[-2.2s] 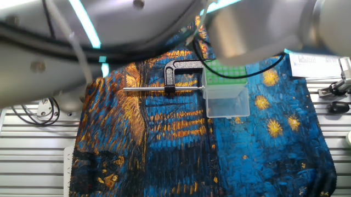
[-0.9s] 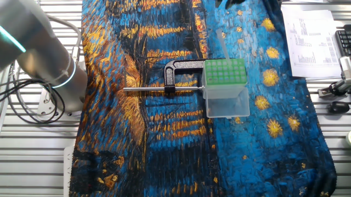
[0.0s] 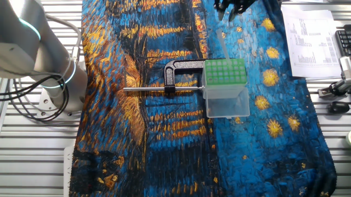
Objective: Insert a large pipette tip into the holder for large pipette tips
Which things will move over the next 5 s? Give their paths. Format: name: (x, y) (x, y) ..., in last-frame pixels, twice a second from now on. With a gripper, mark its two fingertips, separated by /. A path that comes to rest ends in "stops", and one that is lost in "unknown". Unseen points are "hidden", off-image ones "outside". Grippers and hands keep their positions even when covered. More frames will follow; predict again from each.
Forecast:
gripper: (221, 20)/(227, 20) (218, 24)/(224, 24) (213, 28)/(216, 28) (215, 30)/(215, 30) (213, 33)/(213, 33) (221, 31)/(221, 31) (219, 33)/(222, 32) (214, 31)/(220, 30) (212, 31)/(218, 30) (208, 32)/(214, 31) (211, 32)/(211, 32)

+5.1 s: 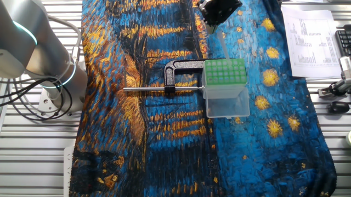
large translucent pipette tip: (224, 48) (224, 48) (224, 48) (225, 49) (226, 49) (228, 60) (230, 73) stops
gripper: (211, 32)/(211, 32) (213, 34)/(217, 33) (215, 34)/(216, 33) (217, 33)/(217, 33) (221, 36)/(221, 36) (223, 41)/(223, 41) (221, 40)/(221, 40) (223, 39)/(223, 39) (225, 40)/(225, 40) (229, 41)/(229, 41) (230, 43)/(230, 43)

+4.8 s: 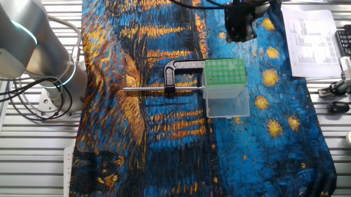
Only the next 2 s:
gripper: (229, 41)/(229, 41) (235, 54)/(235, 54) (248, 68)/(248, 68) (247, 71)/(247, 71) (245, 71)/(245, 71)

